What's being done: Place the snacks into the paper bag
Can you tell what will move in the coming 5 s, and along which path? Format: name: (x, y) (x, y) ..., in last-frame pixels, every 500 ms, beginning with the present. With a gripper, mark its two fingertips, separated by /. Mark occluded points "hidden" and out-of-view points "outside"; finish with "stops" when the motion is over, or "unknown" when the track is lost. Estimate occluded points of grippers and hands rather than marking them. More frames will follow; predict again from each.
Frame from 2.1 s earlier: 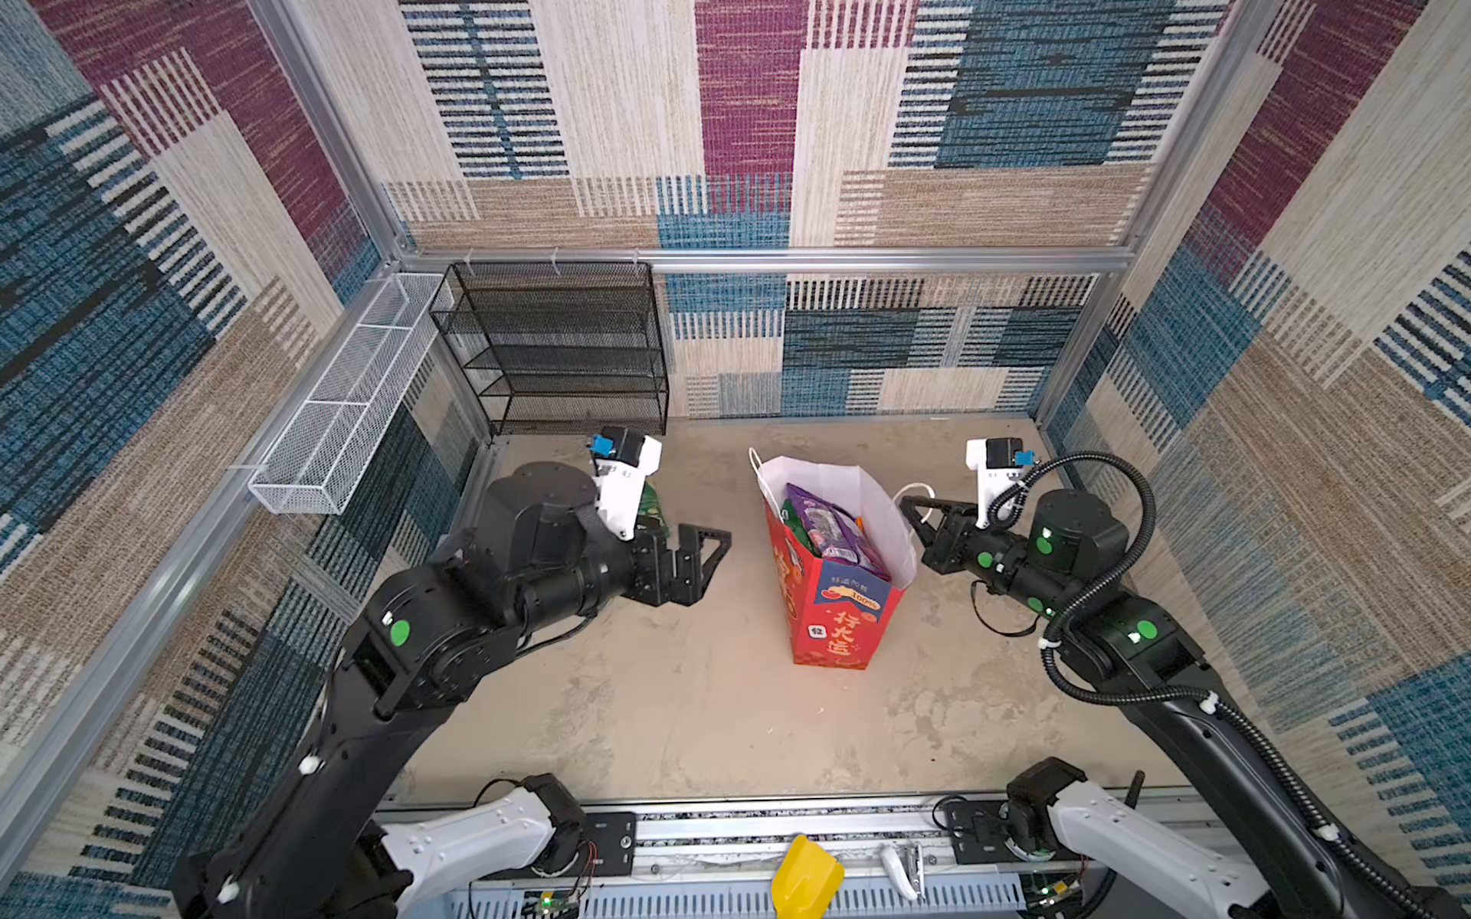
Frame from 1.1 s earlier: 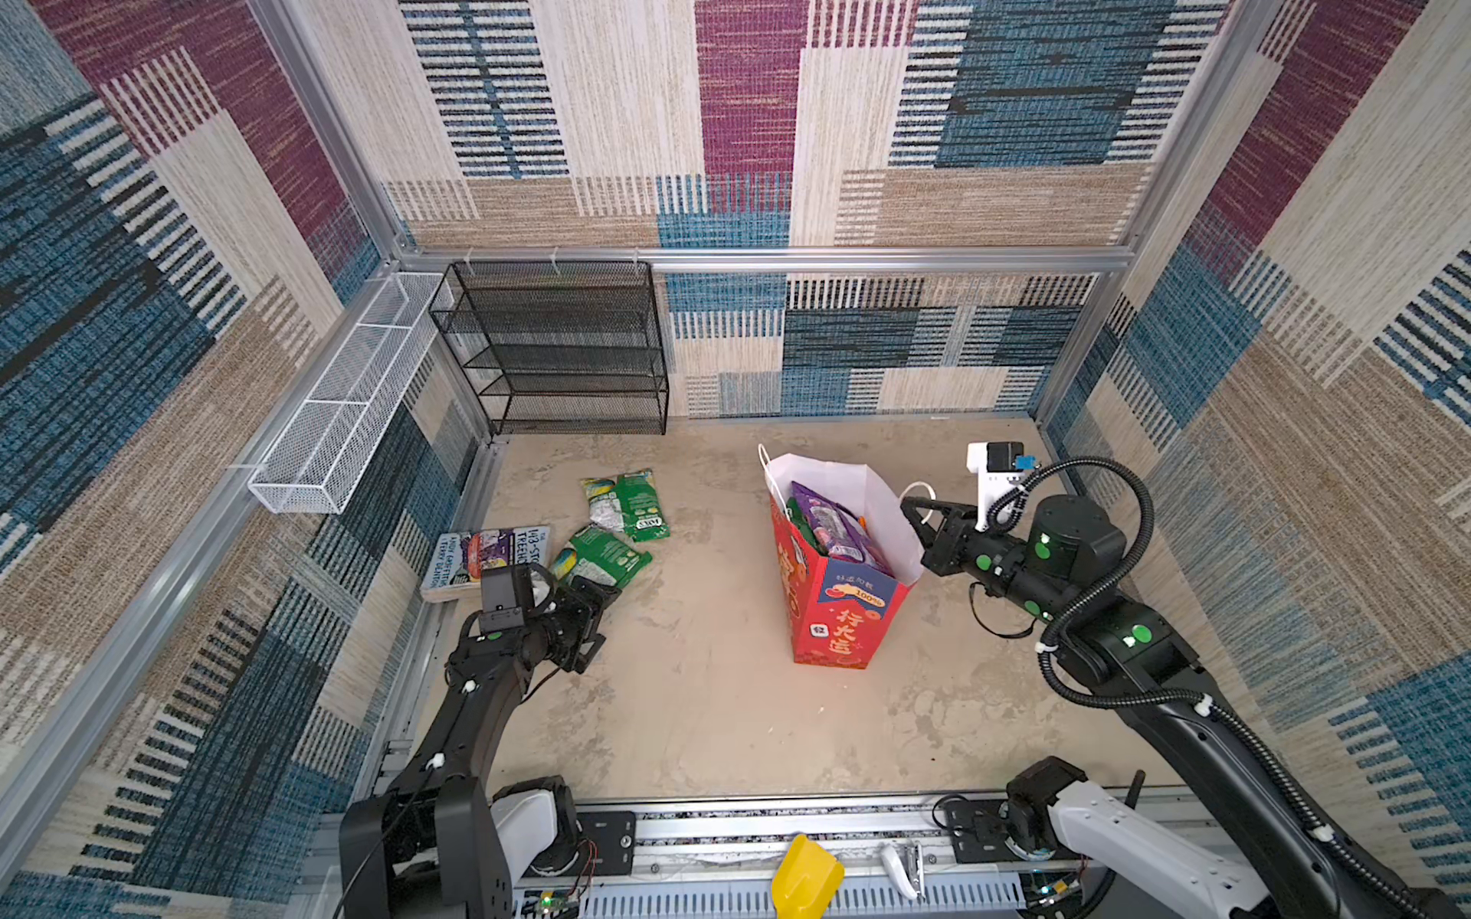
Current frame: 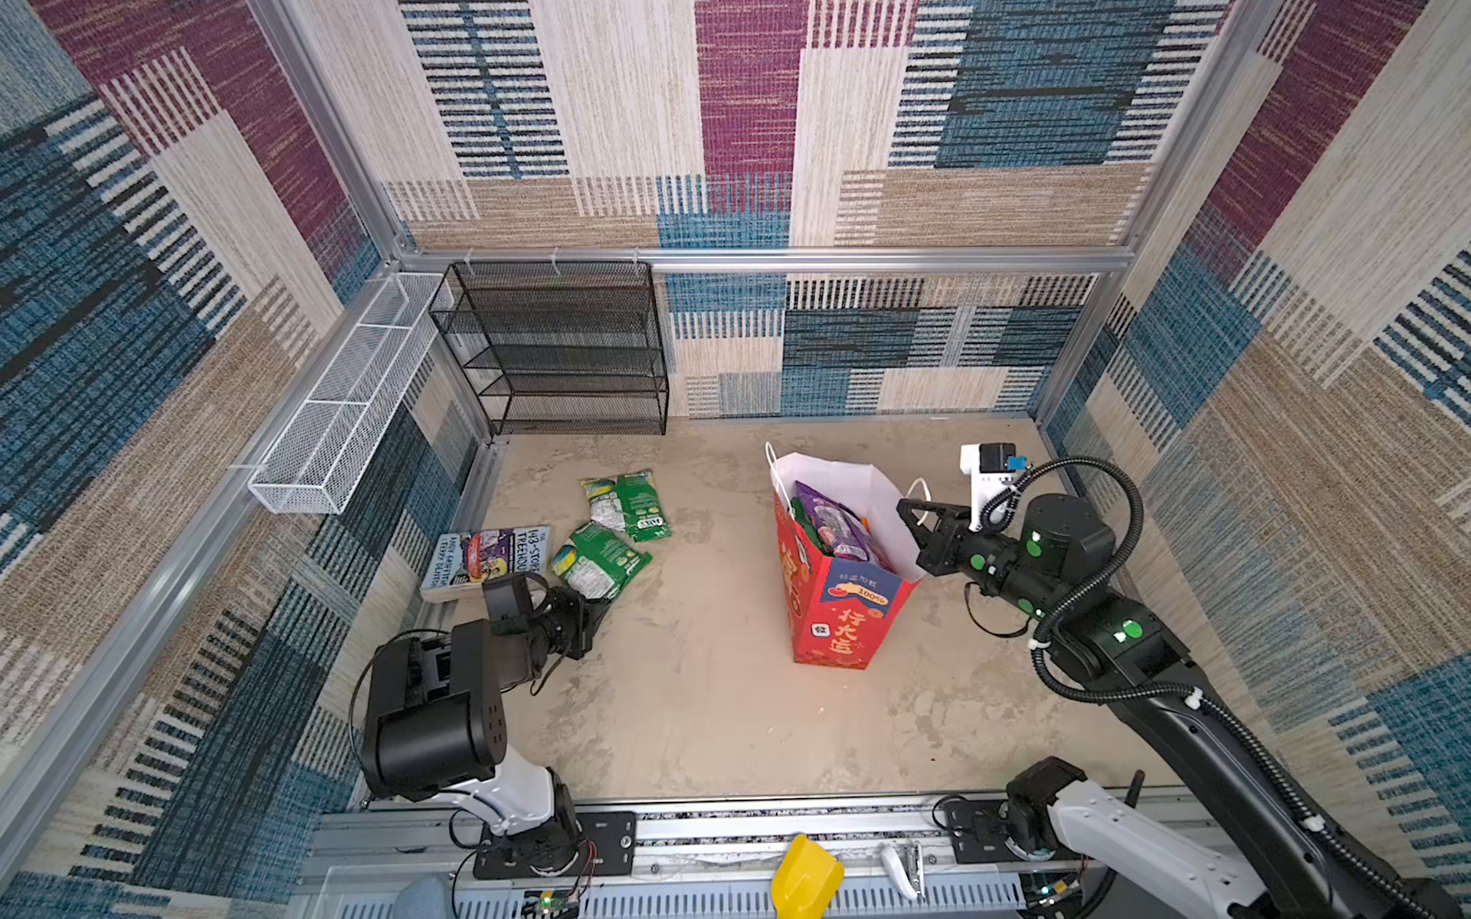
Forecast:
green and yellow candy packet: (600, 561) (601, 569) (600, 564) (655, 523) (751, 481) (813, 468) (823, 501) (832, 533) (832, 545) (832, 547) (841, 538)
robot's left gripper: (606, 605)/(606, 602) (603, 585)/(603, 584) (581, 552)/(582, 551) (606, 498)/(607, 497) (709, 441)/(710, 441) (830, 444)/(831, 444) (853, 489)/(855, 490) (853, 516)/(855, 516) (860, 523)/(861, 524) (861, 538)/(869, 541) (846, 512)/(864, 517)

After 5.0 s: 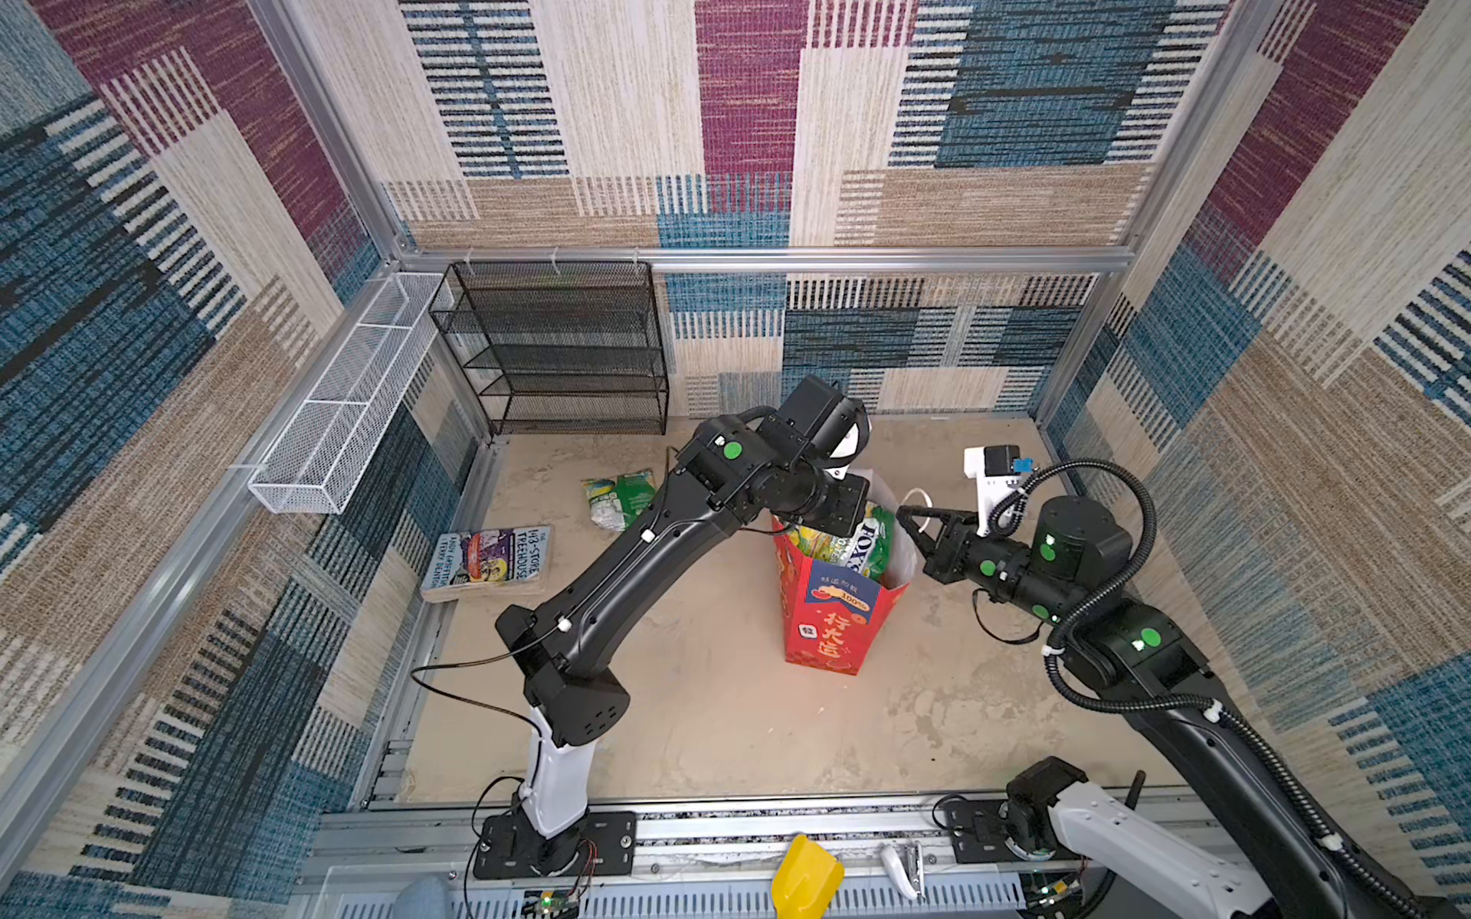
robot's left gripper: (846, 512)/(864, 517) (826, 516)/(850, 523) (821, 526)/(850, 535) (831, 534)/(853, 542) (837, 552)/(856, 558) (831, 518)/(864, 526) (710, 509)/(777, 524) (604, 577)/(650, 542) (587, 561)/(616, 521) (597, 528)/(617, 499) (615, 519)/(624, 502)

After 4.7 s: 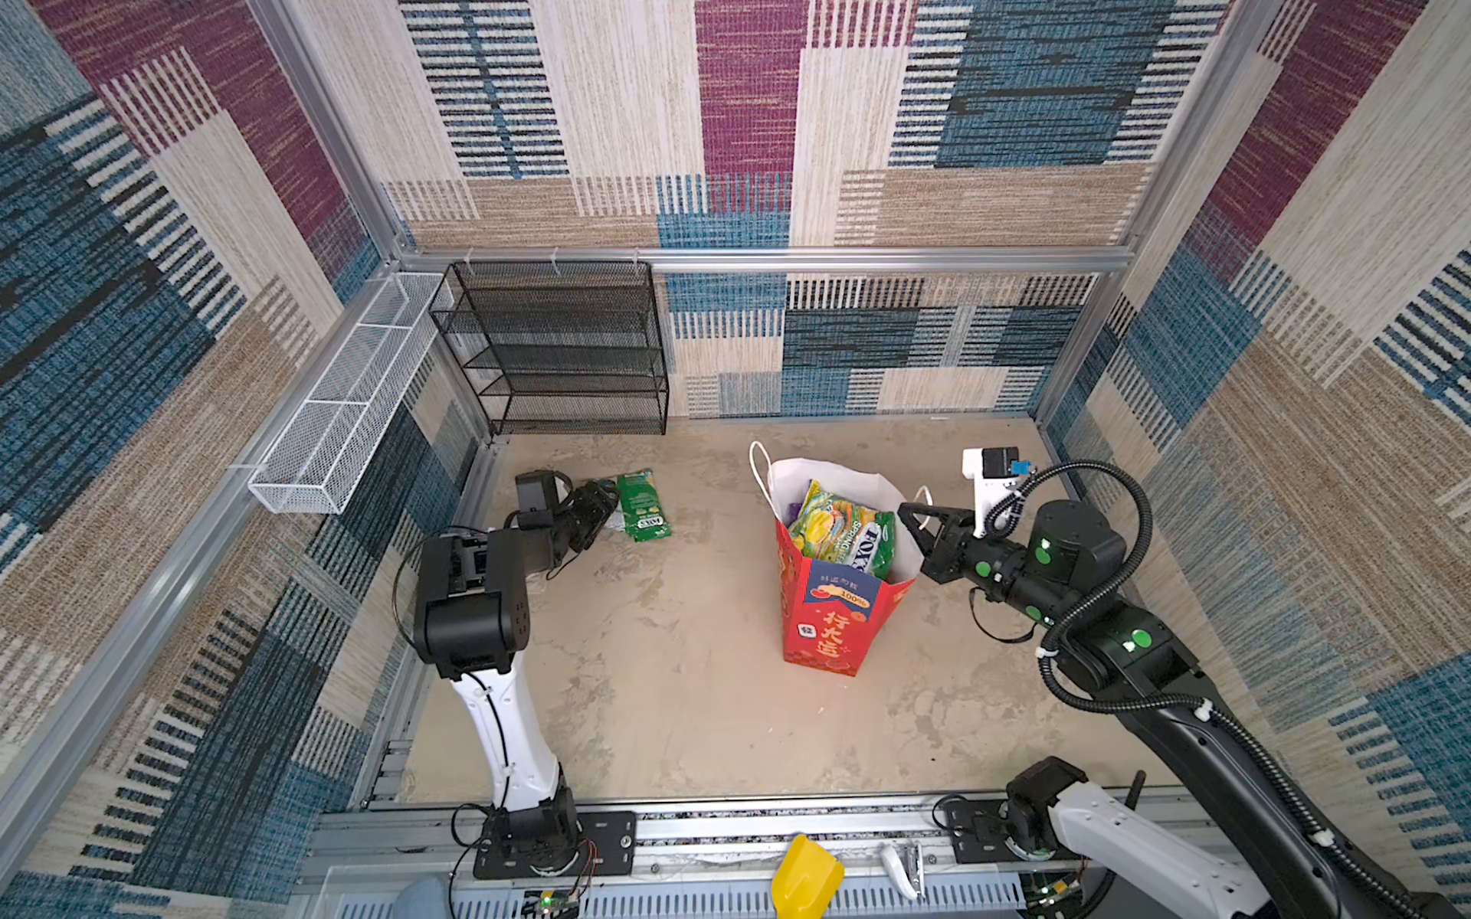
green and white candy packet: (628, 505) (637, 501) (637, 519) (650, 462) (741, 447) (811, 475) (827, 502) (838, 523) (843, 532) stops
robot's left gripper: (604, 522)/(621, 496) (620, 516)/(623, 511) (614, 520)/(615, 517) (603, 467)/(606, 464) (736, 423)/(739, 423) (806, 463)/(810, 464) (814, 492)/(817, 495) (813, 520)/(816, 523) (824, 536)/(828, 538) (815, 496)/(830, 503) (827, 514)/(841, 521)

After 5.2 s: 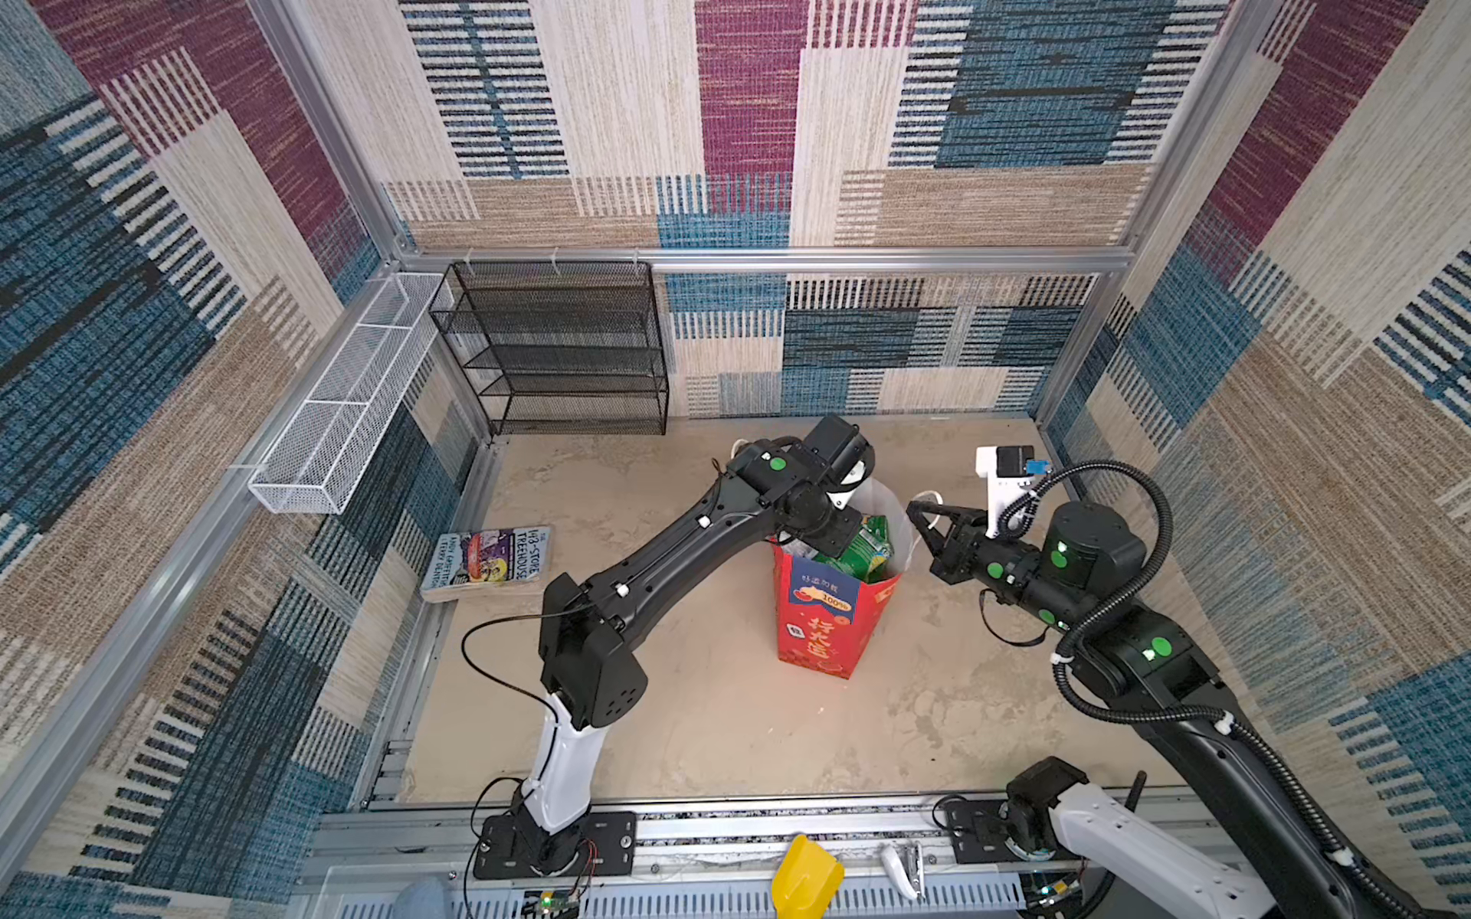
red paper bag: (830, 567) (830, 567) (833, 566) (834, 565) (821, 565) (792, 563) (772, 551) (764, 555) (765, 573) stops
green and yellow candy packet: (839, 540) (839, 540) (841, 536) (841, 535) (826, 531) (793, 522) (767, 514) (761, 521) (762, 538) stops
green and white candy packet: (839, 542) (837, 542) (835, 537) (834, 535) (819, 535) (786, 533) (768, 530) (764, 537) (766, 554) stops
robot's left gripper: (828, 533)/(843, 541) (821, 497)/(853, 515) (688, 459)/(754, 467) (716, 447)/(745, 444) (747, 450)/(748, 450) (730, 445)/(732, 445) (707, 457)/(709, 457) (699, 469)/(701, 468) (699, 476)/(700, 476) (660, 481)/(703, 462) (622, 482)/(660, 461)
robot's right gripper: (909, 506)/(910, 506) (911, 504)/(912, 504) (915, 508)/(916, 508) (916, 511)/(917, 511) (909, 504)/(910, 504) (856, 463)/(857, 463) (814, 463)/(815, 463) (805, 482)/(805, 482) (807, 501)/(808, 501) (802, 488)/(838, 493) (837, 476)/(879, 485)

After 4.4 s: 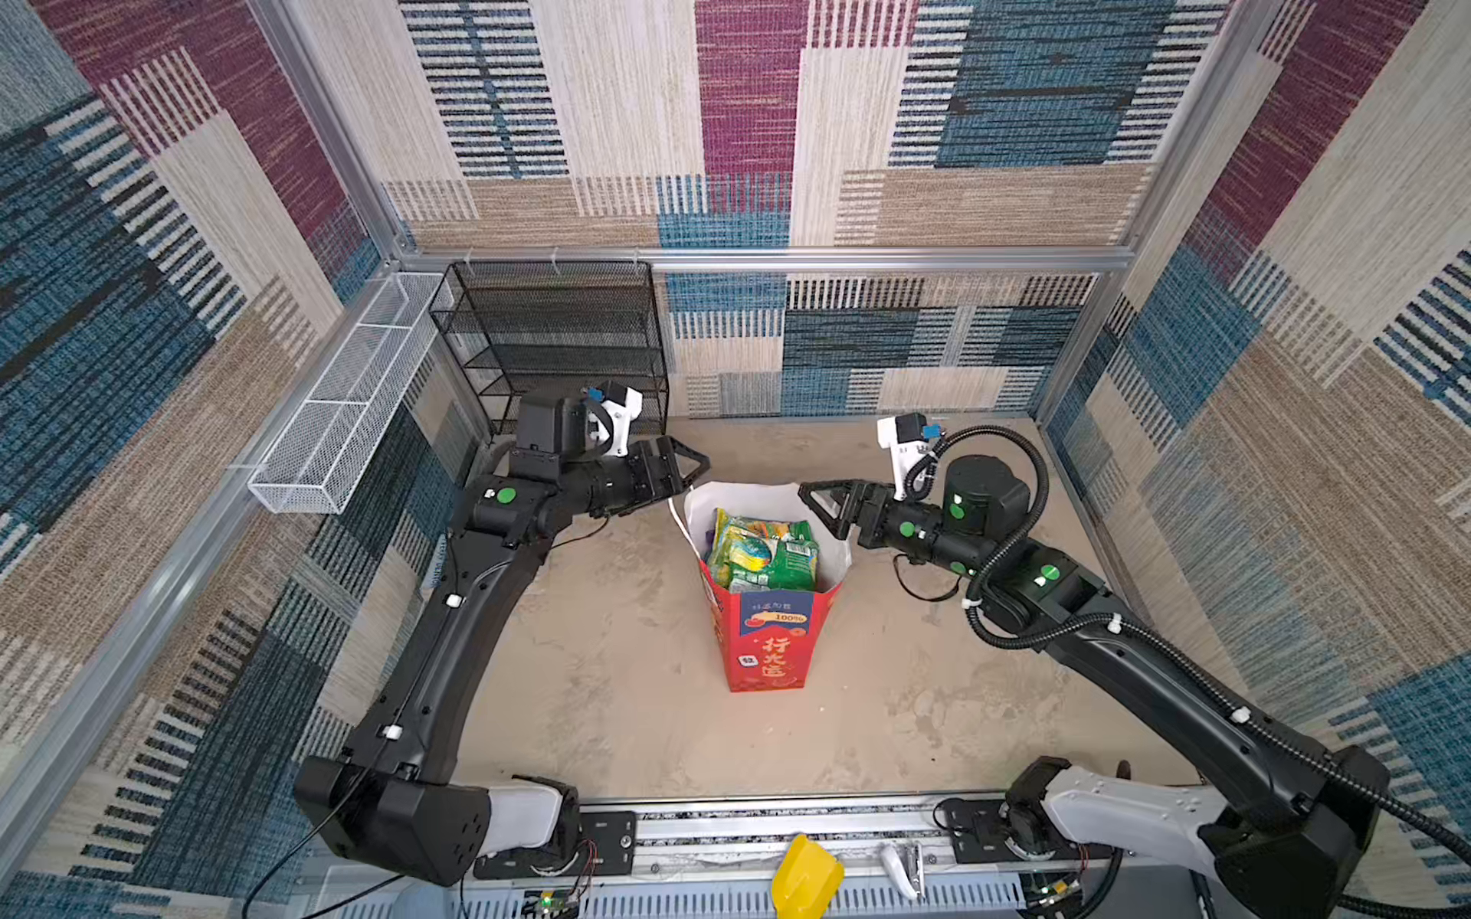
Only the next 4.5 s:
robot's left gripper: (669, 480)/(707, 463) (632, 480)/(671, 459) (585, 514)/(630, 492) (518, 601)/(570, 558) (496, 604)/(550, 567) (515, 579)/(570, 558) (527, 568)/(584, 553) (537, 560)/(594, 548) stops
robot's right gripper: (801, 488)/(832, 491) (825, 478)/(865, 487) (873, 469)/(924, 476) (945, 486)/(1000, 507) (969, 548)/(1026, 568) (972, 529)/(1032, 545) (955, 527)/(1014, 533) stops

